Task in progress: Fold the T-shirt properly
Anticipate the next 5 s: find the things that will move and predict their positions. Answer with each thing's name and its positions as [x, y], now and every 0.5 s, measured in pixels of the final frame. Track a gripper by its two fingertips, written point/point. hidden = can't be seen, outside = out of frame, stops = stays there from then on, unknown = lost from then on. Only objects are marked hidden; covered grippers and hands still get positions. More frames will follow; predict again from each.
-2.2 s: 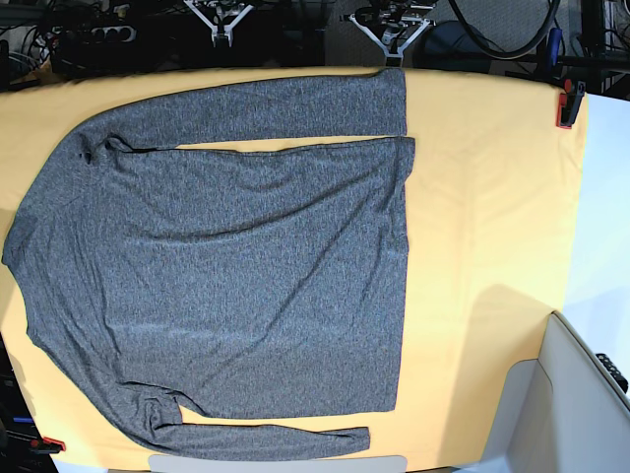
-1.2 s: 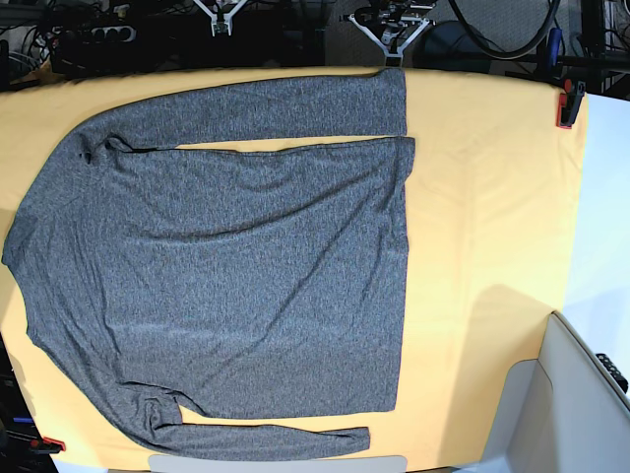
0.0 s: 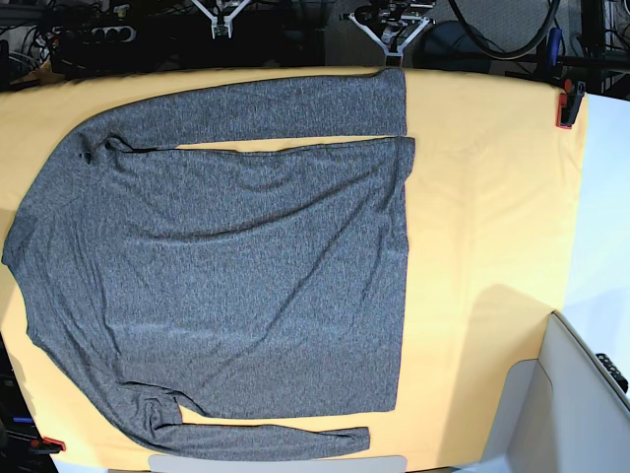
robot's left gripper: [378, 29]/[377, 29] [388, 29]/[387, 29] [399, 34]/[399, 34] [394, 12]/[393, 12] [403, 28]/[401, 28] [364, 16]/[362, 16] [389, 45]/[382, 42] [425, 102]/[418, 99] [435, 127]/[420, 119] [426, 121]/[412, 114] [425, 114]/[411, 107]
robot's right gripper: outside outside [196, 4]/[194, 4] outside [173, 21]/[172, 21] [160, 58]/[158, 58] [161, 96]/[160, 96] [129, 111]/[129, 110] [100, 106]/[92, 96] [106, 103]/[100, 92] [108, 114]/[103, 103]

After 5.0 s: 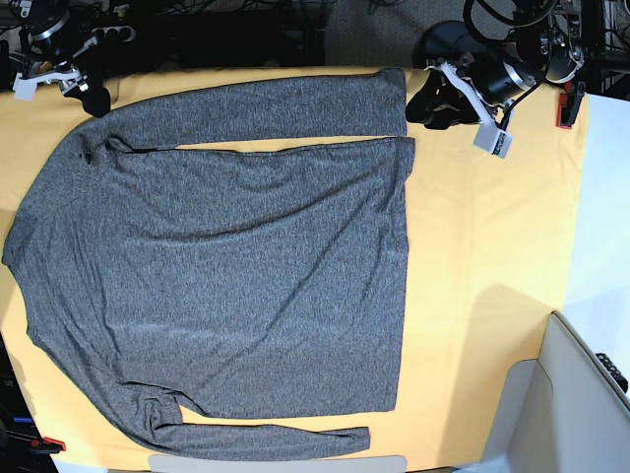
robot's left gripper: [425, 114]/[411, 107] [425, 114]/[411, 107] [426, 114]/[411, 107] [425, 113]/[411, 107] [428, 113]/[413, 106] [419, 100]/[408, 96] [416, 102]/[407, 99] [390, 95]/[381, 92] [385, 91]/[384, 91] [381, 88]/[380, 88] [375, 100]/[374, 99]
robot's right gripper: [108, 114]/[103, 103] [114, 133]/[109, 122] [120, 124]/[118, 112] [120, 109]/[120, 97] [118, 130]/[120, 118] [127, 121]/[127, 120] [127, 123]/[127, 122] [127, 123]/[127, 122] [128, 121]/[128, 121] [129, 119]/[129, 119] [126, 114]/[125, 114]

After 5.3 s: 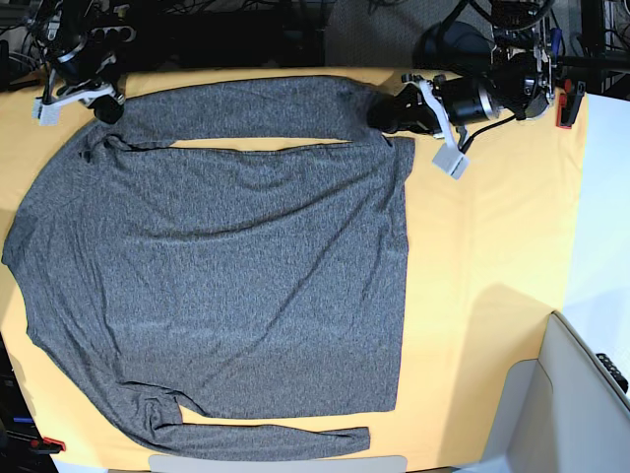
grey long-sleeved T-shirt: [218, 261] [216, 271] [216, 290] stops
robot's left gripper: [375, 115]/[374, 115] [374, 148]/[373, 147] [381, 190]/[380, 190] [390, 195]/[389, 195] [400, 185]/[386, 177] [416, 175]/[403, 166] [423, 161]/[410, 152] [421, 157]/[408, 148] [436, 164]/[422, 157] [431, 158]/[419, 157] [395, 153]/[383, 151]
robot's right gripper: [121, 118]/[120, 118] [105, 170]/[104, 169] [96, 215]/[96, 214] [122, 211]/[121, 210] [133, 208]/[115, 198] [92, 200]/[72, 188] [67, 169]/[60, 151] [67, 193]/[65, 175] [69, 202]/[69, 186] [70, 197]/[70, 191] [70, 197]/[70, 191]

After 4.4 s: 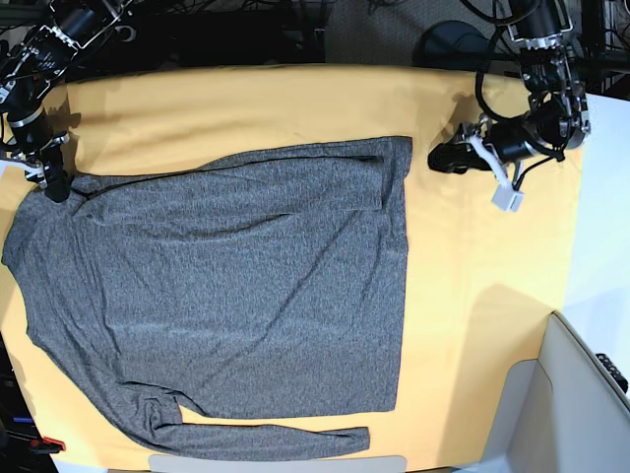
grey long-sleeved T-shirt: [216, 291] [216, 291] [216, 291] [216, 291] [215, 292] [214, 299] [216, 308] [216, 312] [214, 330] stops
robot's left gripper: [440, 157]/[428, 155] [403, 155]/[391, 153] [387, 148]/[385, 148] [389, 149]/[389, 149] [401, 160]/[400, 159] [403, 212]/[402, 212] [380, 233]/[379, 233] [382, 252]/[381, 251] [403, 268]/[403, 268] [407, 253]/[406, 253] [415, 245]/[405, 244]
robot's right gripper: [70, 197]/[69, 191] [70, 197]/[70, 191] [76, 191]/[75, 186] [84, 181]/[84, 179] [76, 179]/[76, 178] [84, 238]/[83, 237] [93, 264]/[92, 264] [99, 281]/[98, 280] [85, 277]/[84, 277] [86, 264]/[85, 263] [98, 267]/[78, 249]

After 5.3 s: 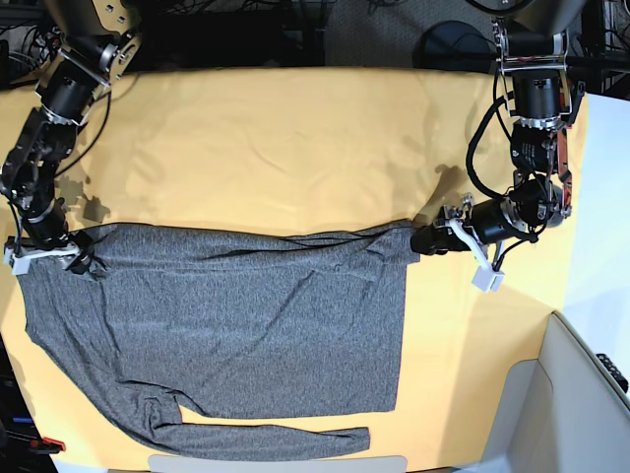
grey long-sleeved T-shirt: [214, 330] [214, 330] [214, 330] [214, 330] [214, 330] [214, 330] [214, 330] [214, 329] [214, 328] [215, 325] [216, 301]
robot's left gripper: [424, 245]/[414, 244] [422, 246]/[411, 243] [421, 238]/[410, 234] [419, 232]/[408, 228] [406, 216]/[394, 212] [402, 232]/[390, 232] [430, 242]/[419, 244] [403, 247]/[392, 250] [391, 250]/[387, 251] [399, 233]/[398, 233] [423, 199]/[422, 199]
robot's right gripper: [88, 269]/[70, 250] [35, 249]/[31, 226] [27, 258]/[28, 234] [40, 285]/[41, 260] [42, 268]/[42, 267] [42, 268]/[42, 266] [42, 267]/[42, 265] [42, 266]/[42, 265] [42, 263]/[42, 262] [39, 249]/[39, 248] [37, 216]/[37, 214]

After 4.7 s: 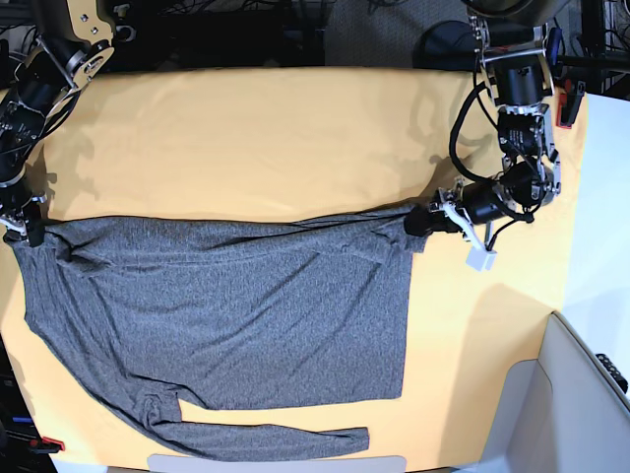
grey long-sleeved T-shirt: [215, 319] [218, 289] [219, 259] [218, 247] [217, 234] [217, 226] stops
robot's left gripper: [408, 226]/[407, 226] [433, 186]/[432, 186] [454, 153]/[453, 153] [454, 137]/[453, 136] [452, 116]/[451, 116] [447, 107]/[446, 107] [449, 107]/[446, 106] [451, 107]/[444, 106] [451, 107]/[444, 106] [471, 110]/[464, 109] [471, 110]/[464, 109]
robot's right gripper: [40, 238]/[40, 236] [31, 199]/[31, 198] [25, 168]/[25, 167] [26, 131]/[26, 129] [30, 123]/[30, 121] [37, 131]/[36, 130] [37, 132]/[36, 130] [37, 131]/[36, 129] [43, 137]/[37, 126] [41, 126]/[36, 115] [38, 112]/[31, 101]

